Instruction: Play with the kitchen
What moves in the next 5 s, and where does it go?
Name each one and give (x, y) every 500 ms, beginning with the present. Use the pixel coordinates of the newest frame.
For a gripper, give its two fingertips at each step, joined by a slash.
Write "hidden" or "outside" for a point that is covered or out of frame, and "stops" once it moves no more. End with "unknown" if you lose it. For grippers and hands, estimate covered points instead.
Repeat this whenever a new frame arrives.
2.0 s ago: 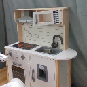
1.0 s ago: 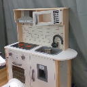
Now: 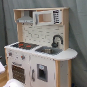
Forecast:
white robot gripper with black fingertips: (2, 57)/(7, 65) (1, 58)/(6, 66) (1, 58)/(5, 67) (2, 60)/(6, 69) (3, 62)/(6, 72) (5, 64)/(7, 73) (7, 65)/(9, 74) (11, 63)/(12, 72) (13, 63)/(13, 72) (14, 63)/(15, 72) (16, 62)/(16, 72)

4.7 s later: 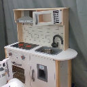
white toy oven door with window and grey handle: (19, 74) (19, 74) (19, 74) (19, 74) (19, 74) (19, 74) (18, 75) (17, 75) (16, 76) (14, 77) (13, 77)
white robot gripper with black fingertips: (15, 63)/(15, 72) (16, 62)/(17, 71) (17, 61)/(18, 71) (19, 61)/(19, 70) (20, 61)/(20, 70) (20, 63)/(20, 68) (20, 64)/(20, 66) (18, 65)/(18, 67) (16, 66)/(16, 67) (14, 66)/(14, 68) (13, 67)/(13, 68)

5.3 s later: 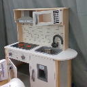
white toy oven door with window and grey handle: (13, 77) (11, 77) (9, 77) (8, 77) (6, 77) (4, 77) stops
white robot gripper with black fingertips: (12, 67)/(12, 69) (10, 67)/(10, 69) (7, 67)/(7, 69) (6, 64)/(7, 69) outside outside outside outside outside outside outside

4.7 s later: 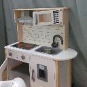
white robot gripper with black fingertips: outside outside outside outside outside (3, 50)/(1, 59) (5, 52)/(3, 59) (8, 54)/(5, 60) (10, 56)/(8, 61) (12, 57)/(11, 62) (15, 59)/(14, 63)

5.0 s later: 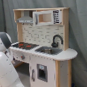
white robot gripper with black fingertips: (15, 59)/(14, 63) (15, 61)/(16, 65) (16, 62)/(18, 66) (16, 64)/(19, 66) (16, 65)/(20, 67) (15, 66)/(20, 68) (13, 67)/(19, 68) (11, 68)/(17, 69) (9, 69)/(15, 71) (6, 69)/(12, 72) (3, 70)/(9, 73)

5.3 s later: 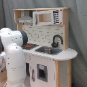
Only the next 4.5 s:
white toy oven door with window and grey handle: (3, 76) (1, 75) (0, 75) (0, 74) hidden hidden hidden hidden (0, 73) (0, 73)
white robot gripper with black fingertips: (2, 71)/(8, 74) (0, 66)/(4, 72) (1, 63)/(4, 70) (4, 59)/(5, 66) (6, 57)/(7, 65) (8, 56)/(8, 64) (9, 55)/(9, 64) (10, 55)/(10, 63) (9, 53)/(10, 59) (7, 51)/(9, 57)

